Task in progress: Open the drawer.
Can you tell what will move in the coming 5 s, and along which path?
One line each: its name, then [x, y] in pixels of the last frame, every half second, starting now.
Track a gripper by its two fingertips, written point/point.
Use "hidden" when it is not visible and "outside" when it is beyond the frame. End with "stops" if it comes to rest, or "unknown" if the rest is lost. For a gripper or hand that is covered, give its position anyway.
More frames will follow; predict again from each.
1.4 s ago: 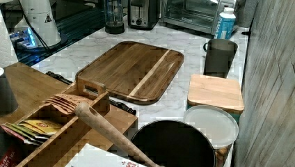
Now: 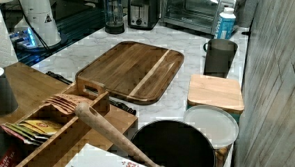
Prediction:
wooden drawer with black handle: [56, 119] [56, 119] [56, 119] [56, 119] [56, 119] [56, 119] [57, 119] [58, 117] [72, 108] [89, 96] [100, 87]
black two-finger gripper: outside outside [92, 57]/[123, 51] [89, 66]/[120, 60] [86, 80]/[115, 75] [81, 88]/[112, 87] [80, 92]/[111, 95] [82, 90]/[112, 96] [96, 82]/[122, 86] [112, 72]/[135, 74] [123, 65]/[144, 66]

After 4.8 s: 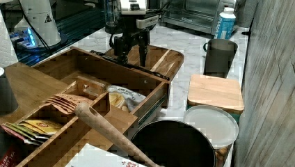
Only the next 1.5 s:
wooden drawer with black handle: [99, 89] [103, 85] [106, 83] [106, 83]
black two-finger gripper: [122, 66]/[142, 66] [125, 64]/[147, 65] [127, 62]/[150, 64] [127, 62]/[151, 64]

